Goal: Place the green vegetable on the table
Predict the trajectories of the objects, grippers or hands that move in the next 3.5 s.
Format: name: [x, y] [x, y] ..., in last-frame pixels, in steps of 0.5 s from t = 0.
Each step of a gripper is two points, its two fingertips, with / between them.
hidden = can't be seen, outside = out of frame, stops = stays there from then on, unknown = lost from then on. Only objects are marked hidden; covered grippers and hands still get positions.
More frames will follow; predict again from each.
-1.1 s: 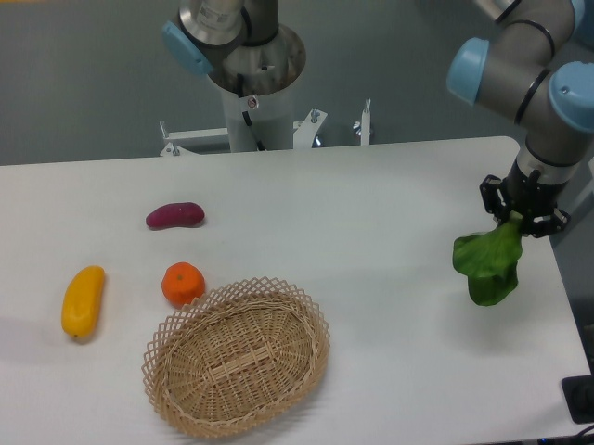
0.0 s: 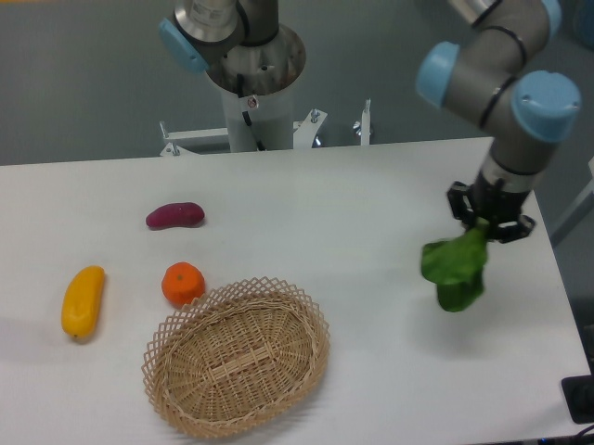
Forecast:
green bok choy: [457, 267] [391, 259] [366, 260] [362, 264] stops
black robot gripper: [471, 224]/[491, 234] [406, 220]/[425, 229] [374, 217]/[397, 232] [369, 214]/[400, 238] [403, 211]/[445, 238] [439, 210]/[491, 240] [468, 212]/[520, 243] [491, 213]/[543, 245]

